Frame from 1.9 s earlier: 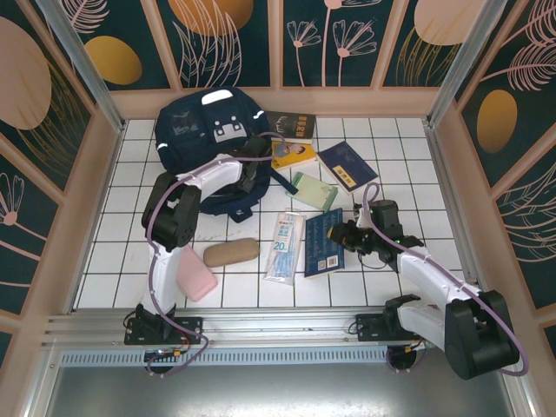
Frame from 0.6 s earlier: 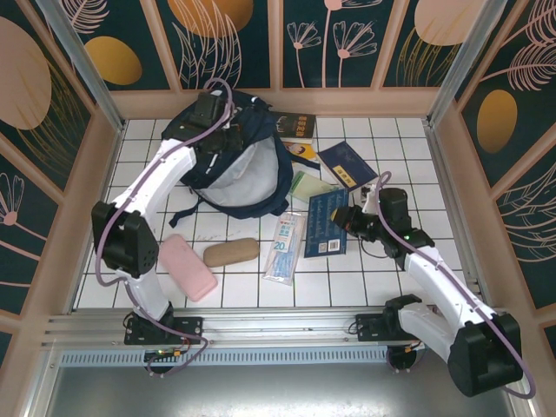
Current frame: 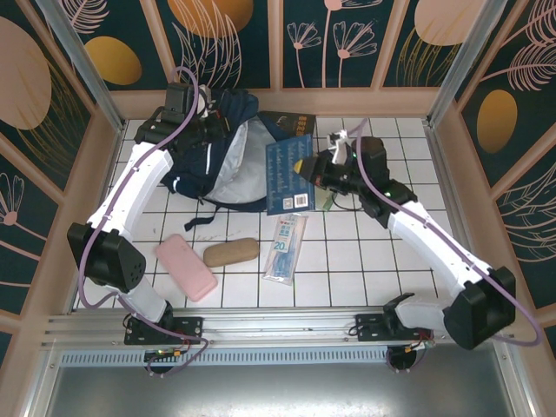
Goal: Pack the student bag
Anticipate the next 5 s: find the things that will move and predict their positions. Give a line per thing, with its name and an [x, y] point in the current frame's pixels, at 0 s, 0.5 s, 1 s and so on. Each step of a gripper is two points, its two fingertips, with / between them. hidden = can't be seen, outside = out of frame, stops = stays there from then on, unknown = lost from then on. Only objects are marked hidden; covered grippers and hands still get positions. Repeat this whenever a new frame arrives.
navy backpack: [226, 151] [231, 156] [235, 156] [233, 153] [224, 155] [233, 158] [235, 164] [209, 169] [177, 170] stops
blue book with barcode: [290, 175] [255, 159] hidden hidden hidden hidden hidden hidden hidden hidden hidden
navy book with yellow label: [347, 167] [347, 167] [347, 167] [347, 167] [347, 167] [347, 167] [347, 167] [347, 167] [347, 167] [347, 167] [335, 175]
small green notebook: [313, 191] [313, 191] [313, 191] [313, 191] [313, 191] [313, 191] [313, 191] [313, 191] [313, 191] [313, 191] [295, 192]
left gripper: [230, 127]/[229, 129] [237, 127]/[236, 129] [241, 125]/[240, 127] [237, 120]/[236, 123] [205, 126]/[204, 129] [187, 135]/[186, 138] [200, 141]/[199, 144] [211, 142]/[209, 146] [216, 137]/[213, 148] [277, 149]/[272, 162] [301, 151]/[295, 162]
right gripper: [294, 166]/[296, 169] [263, 154]/[265, 157] [245, 154]/[247, 157] [235, 150]/[236, 153] [239, 141]/[243, 150] [264, 135]/[270, 149] [268, 136]/[282, 152] [281, 136]/[300, 152] [356, 138]/[367, 150] [342, 142]/[358, 156] [333, 156]/[347, 169]

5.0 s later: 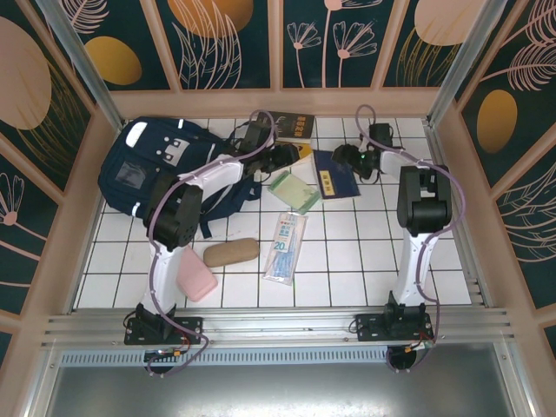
navy book with yellow label: [335, 175] [330, 182] [324, 189] [321, 195] [322, 196] [323, 195] [323, 198] [322, 195] [320, 192] [320, 184] [321, 179]
small green notebook: [295, 192] [287, 195] [279, 199] [275, 201] stops
ruler set in clear pouch: [285, 248] [284, 252] [284, 257] stops
left gripper: [301, 151]/[295, 162] [305, 161]/[299, 171] [309, 171]/[303, 180] [315, 175]/[305, 186] [322, 171]/[303, 189] [322, 169]/[306, 188] [326, 172]/[309, 192] [321, 175]/[309, 189] [314, 178]/[308, 186] [311, 175]/[308, 179] [311, 170]/[309, 174]
right gripper: [333, 156]/[347, 169] [330, 163]/[345, 178] [327, 170]/[343, 187] [325, 174]/[342, 193] [326, 174]/[342, 193] [327, 174]/[342, 193] [328, 173]/[342, 193] [329, 174]/[345, 195] [330, 175]/[348, 197] [331, 180]/[348, 203] [327, 182]/[336, 196]

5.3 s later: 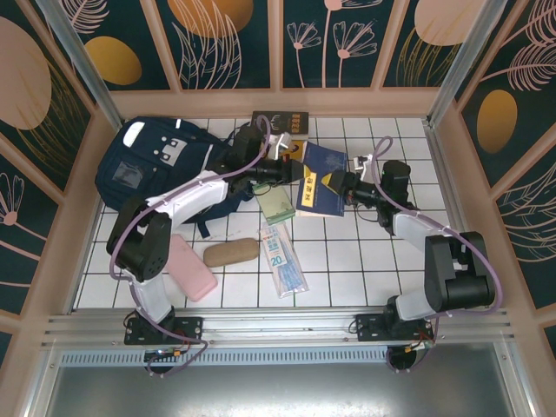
navy backpack: [171, 169] [171, 169] [171, 169] [170, 169] [169, 168] [170, 165] [182, 165] [207, 167] [210, 166] [209, 164] [207, 161]
navy book with yellow label: [321, 180] [323, 188] [328, 197] [328, 197] [326, 197] [320, 195] [269, 171] [224, 157] [211, 156] hidden hidden
left gripper: [311, 171]/[308, 175] [278, 170]/[270, 178] [239, 167]/[224, 175] [230, 175]/[218, 179] [220, 175]/[216, 176] [209, 157]/[207, 158] [209, 143]/[207, 146] [209, 135]/[208, 138] [211, 133]/[211, 136] [205, 131]/[204, 133] [192, 127]/[191, 130]
right gripper: [321, 180]/[327, 185] [324, 189]/[327, 192] [328, 197]/[330, 200] [327, 198]/[330, 201] [325, 198]/[328, 201] [320, 194]/[323, 197] [269, 168]/[272, 171] [228, 156]/[230, 160] [215, 153]/[217, 157] [212, 145]/[217, 154] [215, 138]/[228, 158]

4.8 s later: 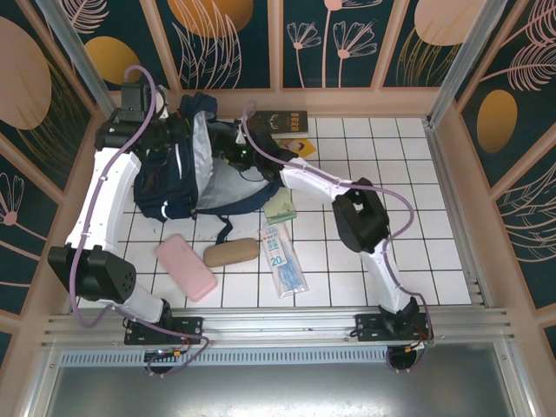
navy backpack: [204, 161] [211, 161] [218, 161] [206, 158] [167, 165] [159, 174] stops
black book with orange title: [279, 124] [279, 124] [279, 124] [279, 124] [279, 124] [279, 124] [279, 124] [274, 124] [275, 124] [282, 134] [278, 163]
left gripper: [191, 127]/[190, 129] [193, 129]/[192, 131] [195, 130]/[194, 133] [172, 131]/[171, 133] [167, 141]/[165, 145] [188, 146]/[182, 156] [195, 151]/[188, 164] [197, 154]/[189, 167] [196, 155]/[188, 168] [209, 159]/[203, 173] [232, 157]/[228, 170]
right gripper: [211, 139]/[223, 159] [221, 137]/[237, 156] [232, 134]/[250, 153] [254, 129]/[274, 148] [292, 132]/[309, 149] [307, 122]/[319, 139] [303, 118]/[314, 136] [298, 124]/[308, 137] [300, 123]/[306, 131] [305, 122]/[310, 128] [303, 147]/[306, 152]

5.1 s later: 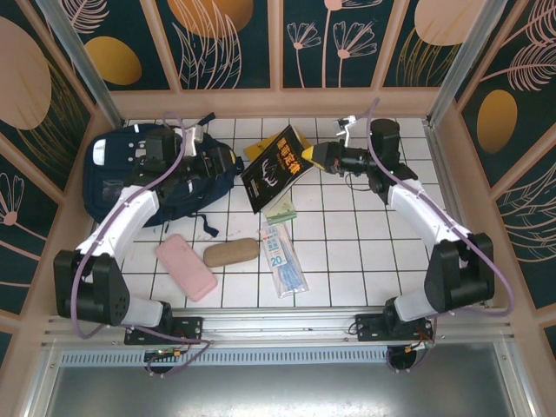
black book with orange title: [276, 169] [270, 181] [314, 219] [369, 218] [374, 218] [369, 217] [356, 219] [341, 209] [326, 177] [321, 180] [311, 168]
left gripper: [236, 156]/[233, 169] [261, 162]/[257, 168] [262, 165]/[259, 169] [272, 177]/[268, 185] [322, 217]/[319, 224] [328, 208]/[318, 221] [320, 202]/[315, 210] [317, 197]/[314, 203] [313, 185]/[309, 190] [315, 186]/[297, 205] [308, 171]/[294, 184]
right gripper: [301, 154]/[305, 158] [299, 162]/[302, 165] [314, 150]/[321, 160] [332, 162]/[348, 179] [368, 189]/[383, 207] [369, 199]/[381, 217] [357, 203]/[366, 226] [345, 198]/[356, 215] [338, 169]/[342, 174] [328, 167]/[333, 173] [328, 160]/[338, 175]

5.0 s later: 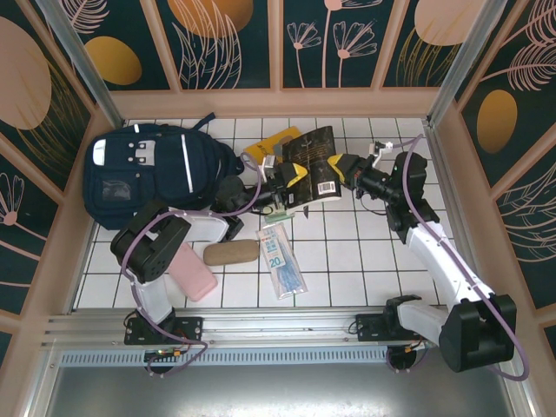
black book with orange title: [311, 168] [315, 165] [315, 166] [315, 165] [317, 171] [319, 176] [321, 180] [334, 189] [336, 200] [336, 202] [333, 205]
left gripper: [308, 171]/[294, 184] [307, 169]/[293, 183] [308, 170]/[294, 183] [308, 170]/[294, 183] [308, 174]/[294, 187] [311, 181]/[299, 191] [313, 188]/[305, 195] [307, 174]/[300, 184] [249, 166]/[239, 178] [228, 157]/[216, 167] [211, 157]/[198, 167]
right gripper: [328, 160]/[338, 175] [333, 158]/[344, 175] [330, 155]/[341, 172] [329, 154]/[339, 170] [335, 165]/[346, 181] [332, 171]/[340, 182] [325, 175]/[330, 181] [334, 182]/[338, 185] [338, 195]/[341, 198] [337, 197]/[340, 201] [333, 199]/[336, 203]

